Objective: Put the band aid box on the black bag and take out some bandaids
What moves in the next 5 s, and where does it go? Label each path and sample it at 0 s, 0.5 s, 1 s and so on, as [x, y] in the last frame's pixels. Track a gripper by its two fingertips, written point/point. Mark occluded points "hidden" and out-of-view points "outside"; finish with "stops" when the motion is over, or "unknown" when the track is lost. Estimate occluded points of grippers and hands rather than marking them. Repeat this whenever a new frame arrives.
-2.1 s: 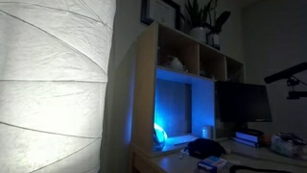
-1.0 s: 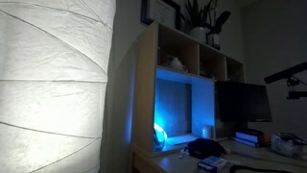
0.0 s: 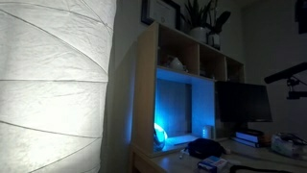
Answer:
gripper: [305, 32]/outside [265, 43]/[254, 36] [264, 67]/[250, 71] [263, 66]/[249, 70] [271, 84]/[252, 92] [274, 112]/[251, 121] [274, 119]/[244, 126] [274, 120]/[244, 126] [249, 131]/[217, 132] [210, 139]/[190, 132] [219, 145]/[202, 138]

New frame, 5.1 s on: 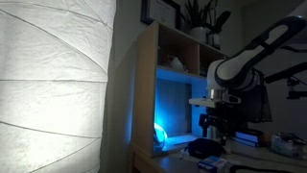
blue and white band-aid box: [212, 165] [212, 165] [212, 165] [212, 165] [212, 165] [210, 164] [207, 163] [206, 164] stops
gripper: [222, 145]/[205, 138] [234, 148]/[214, 143] [229, 161]/[207, 154] [228, 161]/[207, 155] [230, 171]/[209, 164] [225, 171]/[205, 163] [220, 159]/[203, 152] [220, 168]/[202, 161] [217, 171]/[199, 163] [209, 159]/[194, 151] [212, 163]/[196, 155]

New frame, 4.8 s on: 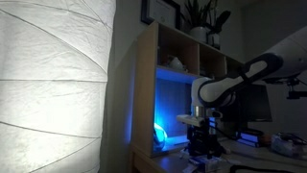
blue and white band-aid box: [204, 164] [204, 164] [204, 164] [199, 162] [192, 152] [187, 144] [194, 148] [200, 155] [201, 157] [199, 155] [198, 150]
gripper: [209, 159]/[194, 151] [217, 170]/[200, 163] outside/[201, 167] [209, 168]/[199, 163] [198, 162]/[198, 162] [190, 151]/[190, 151] [196, 152]/[196, 152] [204, 162]/[196, 158] [208, 154]/[196, 145] [208, 151]/[199, 143] [207, 143]/[202, 139]

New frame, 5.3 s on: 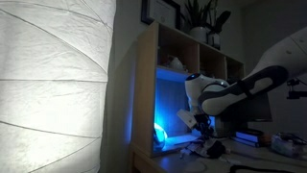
blue and white band-aid box: [199, 147] [199, 133] [202, 128] [204, 132] [206, 139] stops
gripper: [207, 139]/[203, 136] [209, 124]/[206, 121] [212, 115]/[210, 112] [215, 115]/[210, 108] [218, 118]/[212, 110] [214, 125]/[212, 123] [215, 139]/[207, 132] [219, 151]/[206, 142] [222, 155]/[208, 147] [220, 153]/[207, 145] [214, 151]/[202, 143]

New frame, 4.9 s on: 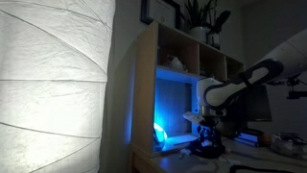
blue and white band-aid box: [207, 141] [206, 142] [206, 143] [206, 142] [206, 142] [206, 142] [206, 143] [206, 144] [205, 142] [201, 135] [201, 135]
gripper: [214, 151]/[203, 143] [213, 154]/[203, 145] [210, 153]/[205, 148] [206, 149]/[206, 149] [207, 150]/[205, 148] [211, 151]/[203, 144] [213, 153]/[203, 144] [213, 154]/[205, 147] [208, 151]/[207, 149] [202, 137]/[201, 137] [196, 120]/[195, 119]

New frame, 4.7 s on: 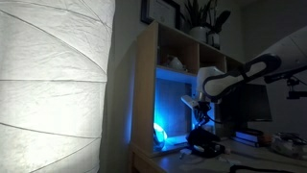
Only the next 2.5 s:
blue and white band-aid box: [200, 131] [201, 137] stops
paper-wrapped band-aids: hidden [196, 123] [191, 126] [199, 133] [206, 135] [210, 136]
gripper: [199, 129]/[199, 129] [196, 118]/[195, 118] [192, 121]/[192, 121] [198, 125]/[198, 125] [224, 134]/[215, 134] [235, 133]/[213, 133]

